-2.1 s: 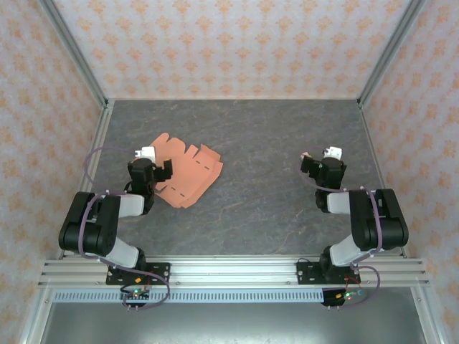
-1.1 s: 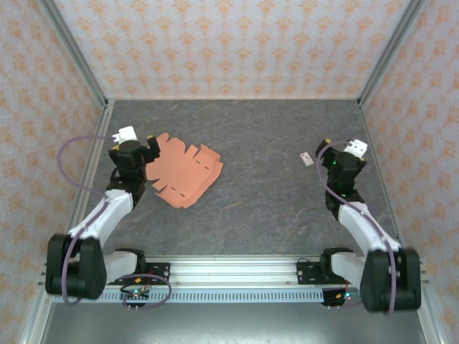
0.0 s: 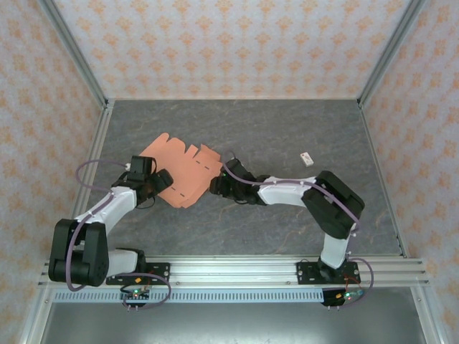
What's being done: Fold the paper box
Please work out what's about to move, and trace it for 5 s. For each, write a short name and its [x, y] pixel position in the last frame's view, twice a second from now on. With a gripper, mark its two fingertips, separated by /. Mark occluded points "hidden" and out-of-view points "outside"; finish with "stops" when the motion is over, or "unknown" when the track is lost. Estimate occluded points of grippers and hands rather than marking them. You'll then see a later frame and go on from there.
salmon paper box blank: [181, 171] [179, 171] [182, 169] [196, 168] [231, 171] [230, 171] [234, 169] [239, 169] [241, 172] [240, 175] [240, 177]
robot's left gripper: [149, 191]/[166, 179] [157, 189]/[171, 180] [167, 191]/[180, 183] [162, 186]/[178, 177] [163, 170]/[180, 163] [200, 169]/[216, 167] [213, 156]/[226, 157] [200, 133]/[215, 141] [220, 140]/[228, 147] [224, 143]/[225, 144] [222, 145]/[222, 146]
robot's right gripper: [213, 186]/[226, 189] [209, 180]/[215, 184] [209, 172]/[212, 174] [230, 161]/[230, 161] [260, 150]/[260, 150] [254, 151]/[254, 151] [253, 142]/[253, 142] [254, 140]/[254, 140] [252, 141]/[252, 141] [253, 143]/[253, 143] [249, 145]/[249, 145]

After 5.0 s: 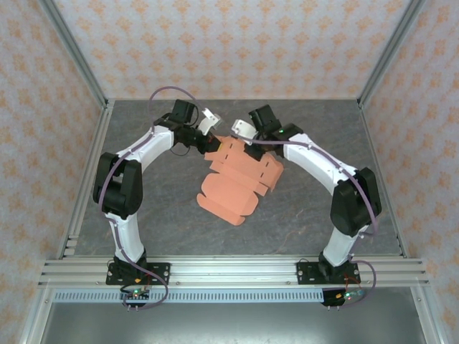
salmon paper box blank: [240, 177] [237, 175] [240, 170] [244, 177] [242, 176] [242, 174] [239, 172] [235, 167] [233, 168] stops
robot's left gripper: [222, 145]/[222, 146] [218, 145]/[220, 147] [214, 147]/[218, 150] [216, 150]/[216, 150] [215, 151]/[215, 151] [214, 150]/[214, 150] [209, 148]/[213, 149] [192, 150]/[202, 148] [226, 165]/[229, 163] [239, 160]/[241, 160] [236, 166]/[238, 165]

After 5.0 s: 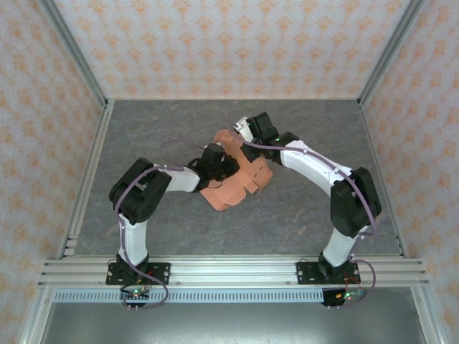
robot's left gripper: [236, 166]/[238, 165] [237, 167]/[237, 167] [236, 168]/[236, 168] [236, 168]/[236, 168] [233, 169]/[235, 168] [230, 173]/[231, 172] [232, 171]/[232, 171] [230, 173]/[232, 171] [212, 178]/[217, 175] [213, 187]/[217, 185] [213, 187]/[217, 185]
robot's right gripper: [249, 145]/[249, 145] [247, 146]/[247, 146] [238, 150]/[238, 150] [237, 150]/[237, 150] [240, 148]/[240, 148] [241, 146]/[241, 146] [234, 150]/[234, 150] [237, 148]/[237, 148] [241, 145]/[241, 145] stops

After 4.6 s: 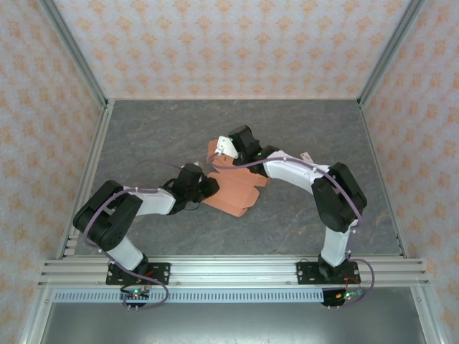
salmon paper box blank: [235, 176] [236, 173] [238, 170] stops
robot's left gripper: [213, 187]/[217, 185] [213, 187]/[218, 185] [197, 155]/[205, 152] [205, 139]/[214, 134] [212, 135]/[221, 131] [214, 138]/[221, 134] [217, 141]/[224, 136] [220, 142]/[225, 138] [222, 140]/[225, 136] [211, 142]/[218, 136] [204, 166]/[214, 164]

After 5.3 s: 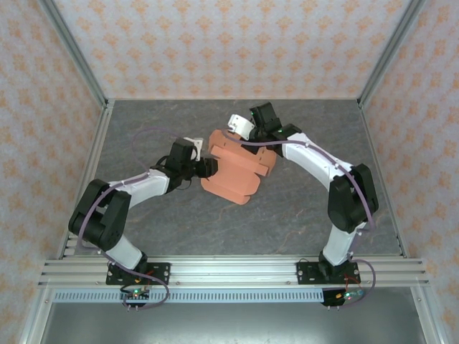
robot's left gripper: [205, 163]/[216, 164] [206, 156]/[217, 158] [206, 160]/[216, 162] [208, 155]/[220, 157] [207, 157]/[219, 159] [214, 154]/[221, 155] [219, 153]/[227, 154] [204, 159]/[215, 160] [219, 151]/[230, 154] [209, 147]/[220, 148] [215, 153]/[223, 154]

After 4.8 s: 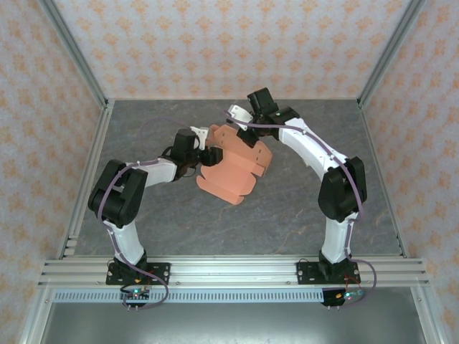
salmon paper box blank: [234, 163] [235, 164] [235, 165] [237, 166] [236, 173] [237, 167] stops
robot's left gripper: [211, 150]/[222, 152] [219, 153]/[227, 155] [221, 155]/[229, 157] [204, 158]/[214, 159] [191, 165]/[202, 163] [188, 164]/[199, 161] [186, 163]/[197, 161] [186, 164]/[197, 161] [185, 162]/[197, 159] [190, 152]/[202, 152] [194, 137]/[207, 137]

